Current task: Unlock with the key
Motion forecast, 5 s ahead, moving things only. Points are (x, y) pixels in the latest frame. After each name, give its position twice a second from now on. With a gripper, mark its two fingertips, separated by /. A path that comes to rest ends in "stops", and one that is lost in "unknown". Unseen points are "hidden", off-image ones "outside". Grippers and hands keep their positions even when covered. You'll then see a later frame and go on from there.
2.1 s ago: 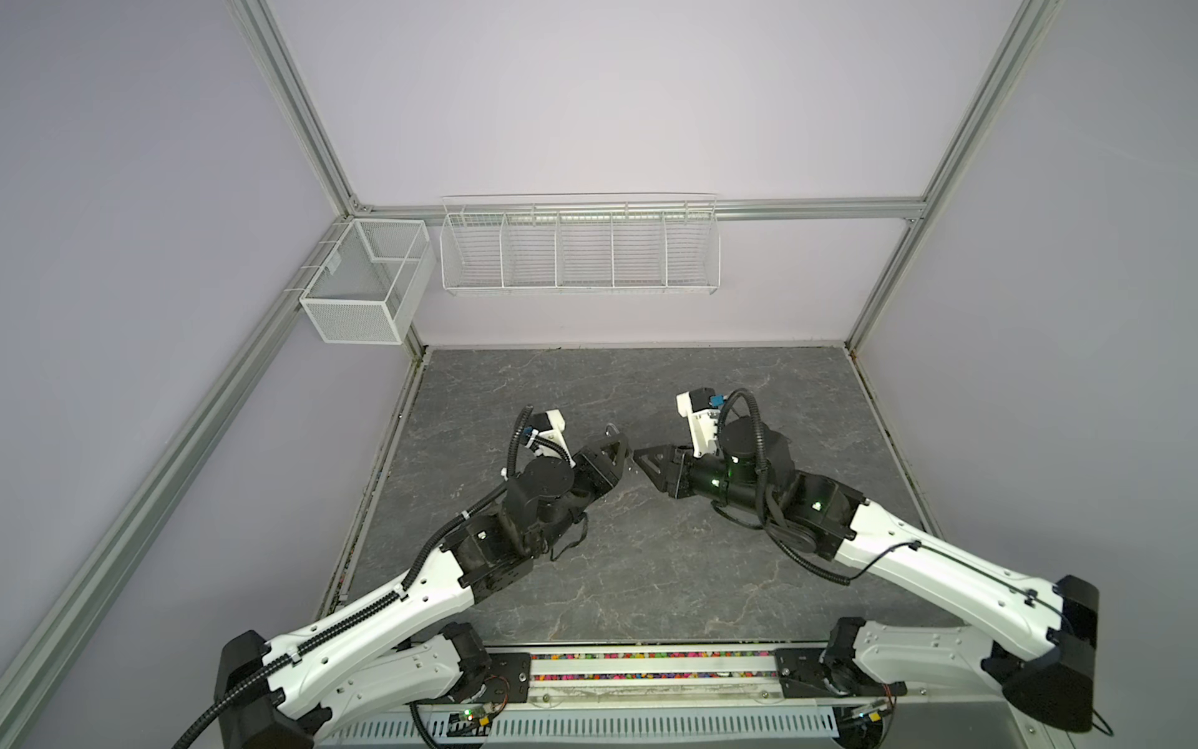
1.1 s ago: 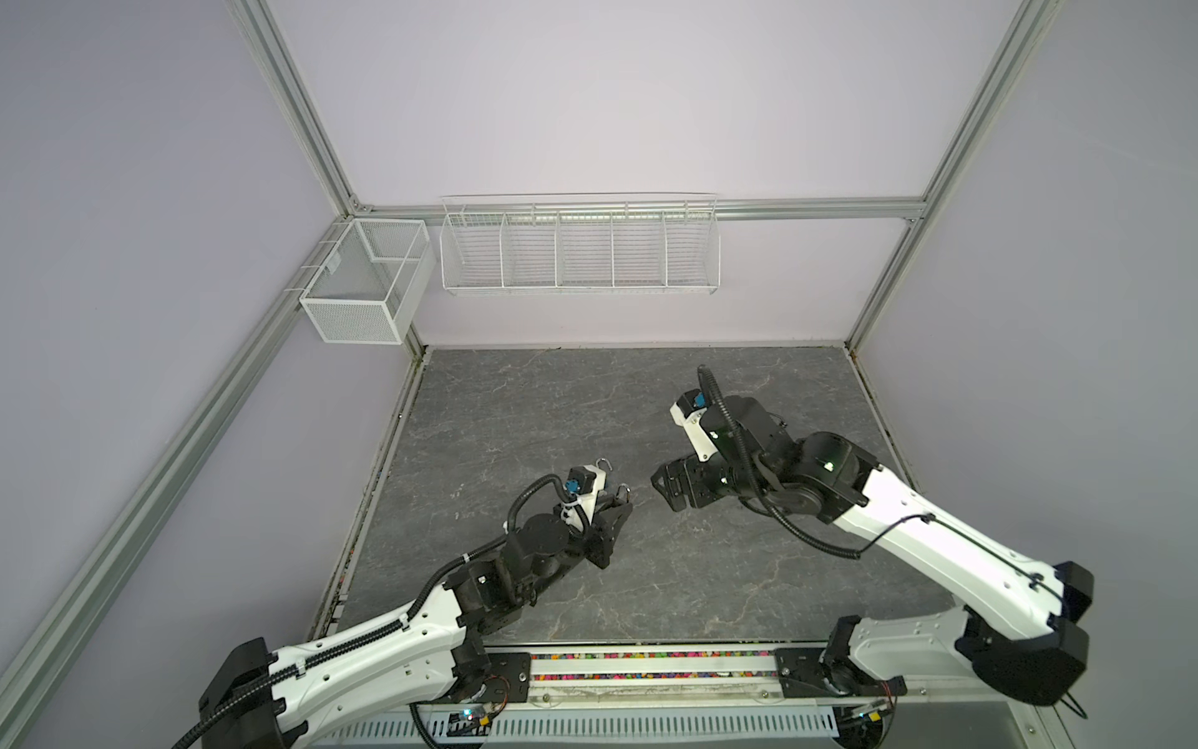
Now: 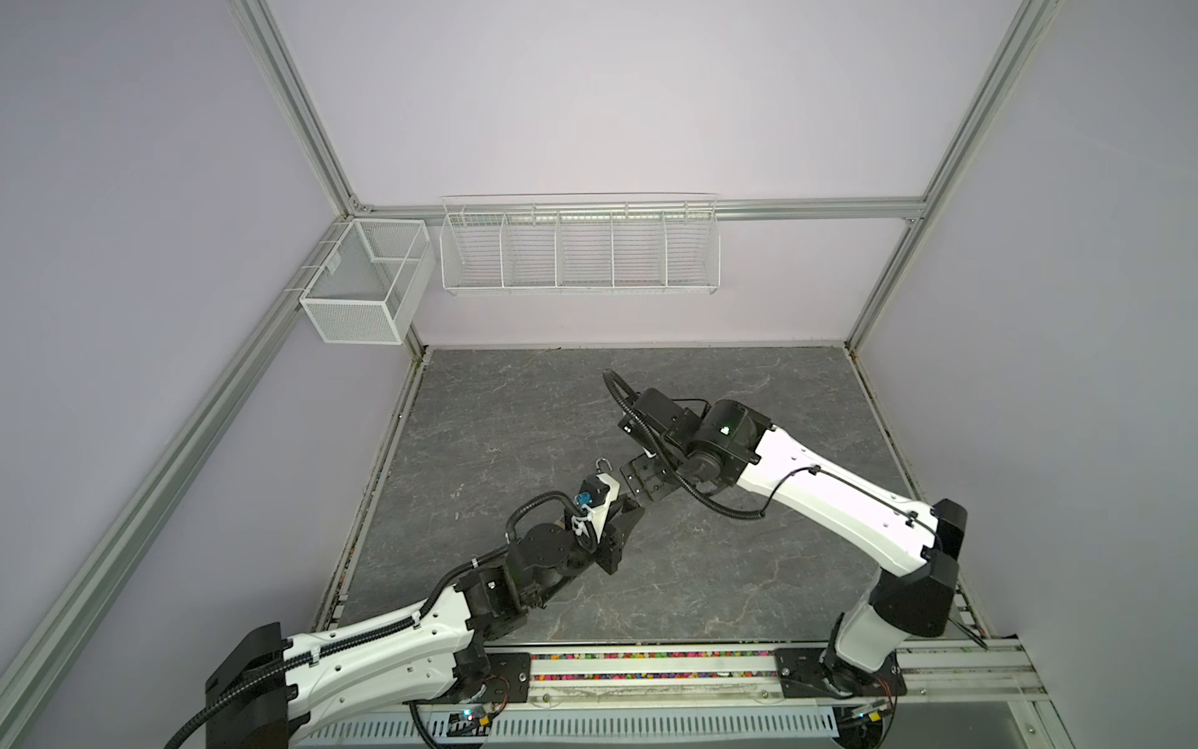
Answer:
black padlock: (633, 506) (633, 507) (633, 506) (633, 508) (634, 511) (646, 506) (676, 483) hidden hidden hidden hidden
left gripper: (631, 500)/(644, 509) (629, 503)/(640, 513) (629, 504)/(642, 513) (627, 505)/(639, 514) (626, 506)/(638, 515) (639, 502)/(650, 511) (670, 482)/(680, 489) (670, 485)/(681, 491) (664, 485)/(676, 491) (657, 486)/(674, 491) (651, 486)/(672, 490)
right gripper: (620, 474)/(636, 504) (628, 477)/(643, 507) (641, 476)/(658, 507) (633, 475)/(651, 507) (632, 476)/(651, 509) (663, 477)/(681, 510) (719, 471)/(728, 496) (737, 474)/(745, 494) stops

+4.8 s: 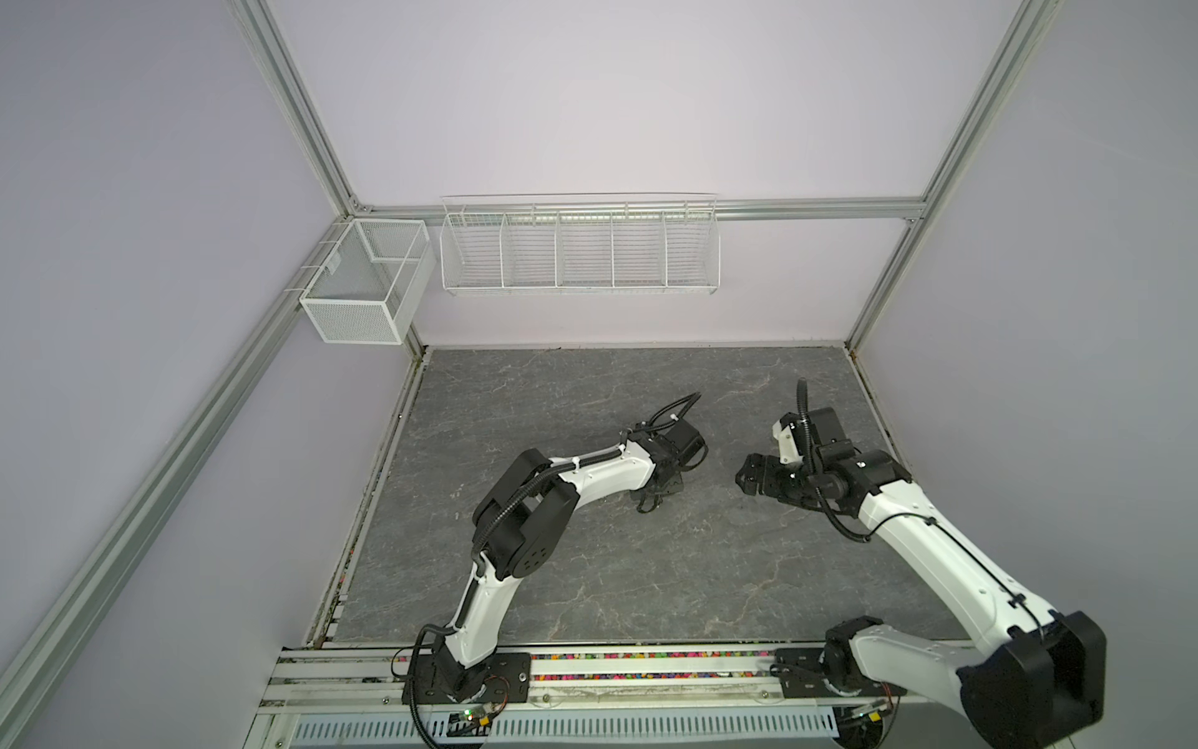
left gripper: (653, 487)/(674, 491) (648, 485)/(670, 489) (590, 476)/(607, 483) (516, 486)/(531, 497) (496, 501)/(511, 514) (486, 508)/(501, 519) (484, 509)/(499, 522) (481, 511)/(496, 524) (477, 513)/(492, 526) (477, 513)/(492, 526) (487, 500)/(501, 521)
right gripper: (737, 472)/(745, 492) (734, 474)/(742, 494) (655, 500)/(664, 526) (560, 535)/(572, 567) (536, 541)/(549, 570) (530, 541)/(543, 565) (529, 542)/(542, 564) (528, 543)/(541, 564) (528, 545)/(539, 564) (533, 551)/(539, 560) (558, 557)/(564, 565)

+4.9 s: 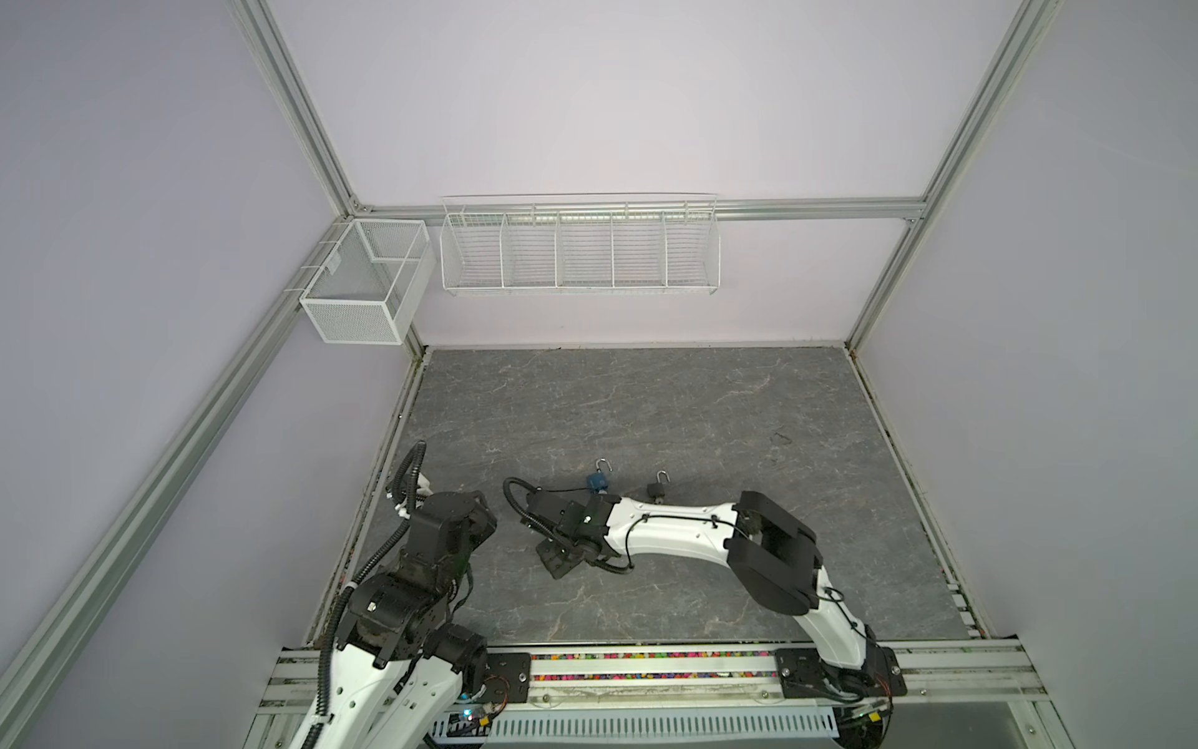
left gripper: (481, 502)/(496, 522) (511, 492)/(520, 517) (571, 479)/(571, 498) (597, 474)/(605, 488) (623, 468)/(638, 477) (644, 471)/(659, 491) (654, 470)/(662, 490) (663, 470)/(665, 489) (664, 474)/(665, 491) (661, 482)/(665, 492) (663, 484)/(668, 494)
right gripper: (547, 560)/(552, 569) (605, 543)/(610, 551) (644, 504)/(650, 511) (653, 487)/(658, 494) (663, 470)/(666, 477) (659, 468)/(663, 476) (658, 460)/(662, 468) (658, 453)/(661, 460) (662, 452)/(665, 458) (660, 471)/(661, 477) (658, 479)/(660, 484)

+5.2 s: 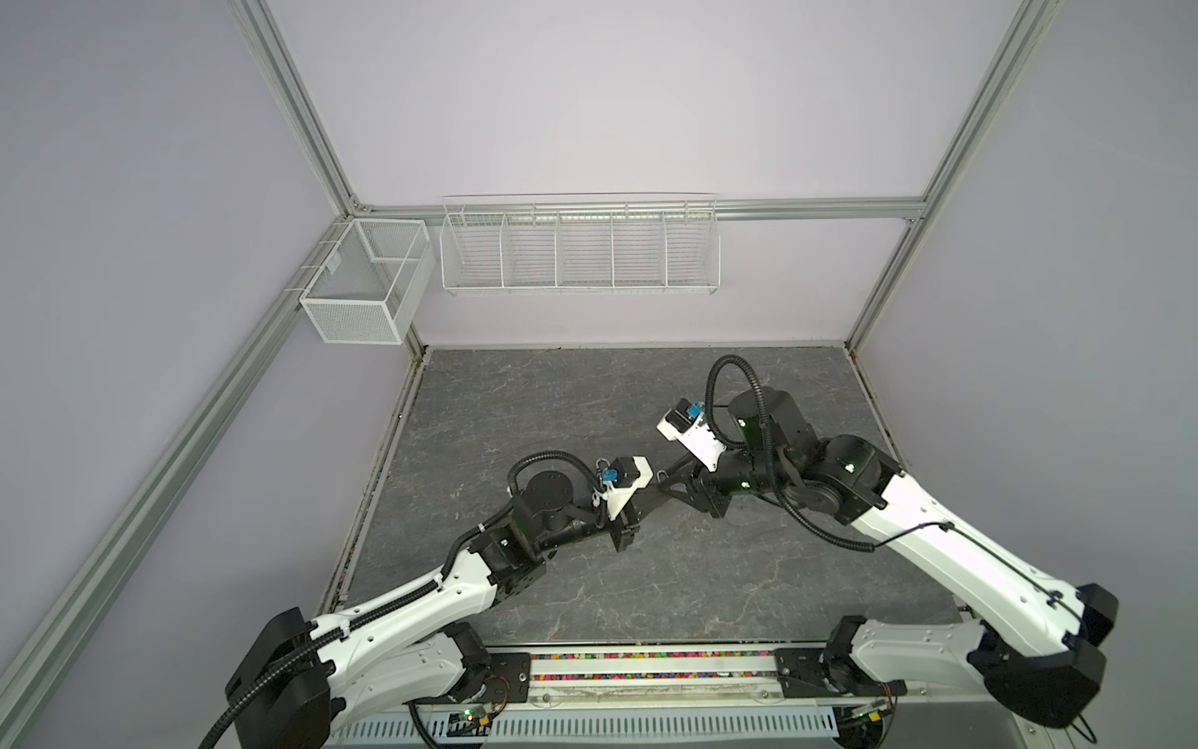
left gripper: (665, 485)/(670, 494) (668, 486)/(674, 495) (671, 487)/(678, 497) (650, 477)/(666, 489) (627, 455)/(642, 466) (616, 432)/(622, 440) (621, 431)/(629, 438) (627, 428)/(635, 437) stops
right gripper: (657, 481)/(659, 487) (661, 480)/(663, 486) (663, 478)/(665, 484) (669, 462)/(671, 468) (662, 448)/(664, 454) (646, 439)/(648, 445) (647, 429)/(649, 439) (645, 426)/(646, 435) stops

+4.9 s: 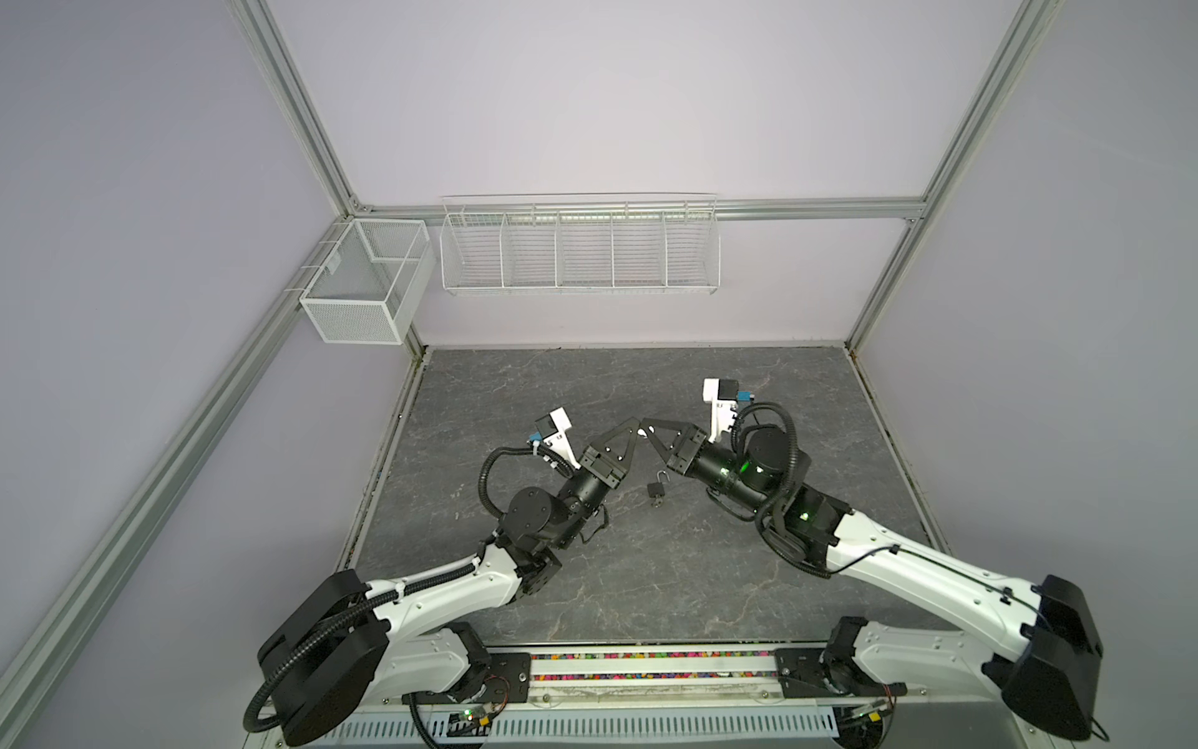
small silver key: (640, 433) (626, 422) hidden (650, 461) (650, 461) (649, 461) (648, 461) (649, 461) (644, 469) (639, 494) (637, 501)
left gripper: (635, 423)/(638, 431) (617, 414)/(623, 422) (632, 431)/(635, 439) (641, 448)/(645, 456) (643, 449)/(647, 457) (644, 449)/(648, 457) (643, 446)/(648, 456) (641, 437)/(649, 454) (615, 444)/(618, 461) (582, 485)/(591, 493) (569, 506)/(584, 511)
right gripper: (640, 419)/(646, 433) (656, 418)/(658, 427) (666, 437)/(659, 451) (656, 449)/(655, 465) (653, 451)/(653, 465) (650, 454)/(651, 463) (648, 457)/(650, 463) (651, 457)/(653, 463) (649, 469)/(649, 475) (644, 496)/(644, 503) (640, 503)/(640, 510)

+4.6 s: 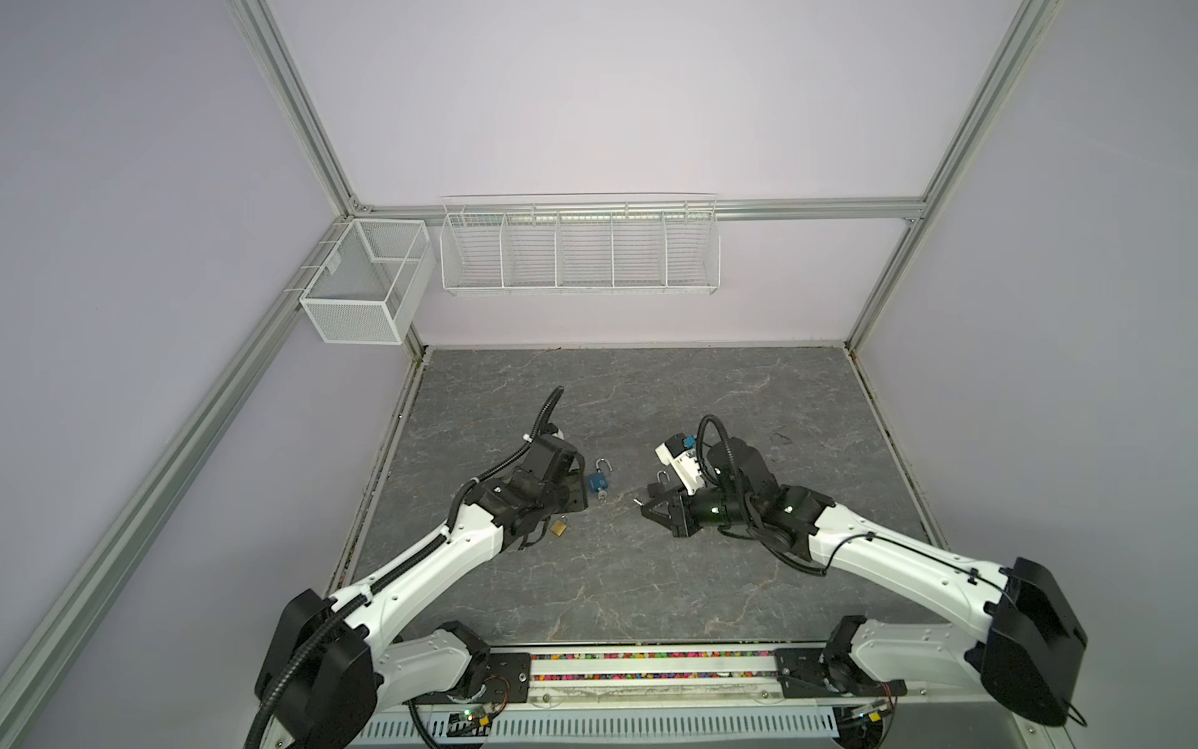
left gripper: (573, 498)/(586, 504) (567, 509)/(584, 514) (562, 520)/(581, 524) (560, 527)/(580, 530) (562, 532)/(578, 534) (565, 528)/(579, 530) (568, 524)/(580, 526) (571, 521)/(580, 522) (575, 507)/(583, 511) (579, 493)/(585, 500) (582, 487)/(588, 497)
right gripper: (642, 504)/(642, 511) (640, 502)/(640, 510) (637, 501)/(637, 508) (636, 500)/(636, 507) (636, 500)/(636, 507) (640, 501)/(640, 508) (644, 501)/(644, 509) (648, 502)/(648, 509) (624, 504)/(625, 512) (600, 507)/(602, 514) (589, 502)/(591, 509)

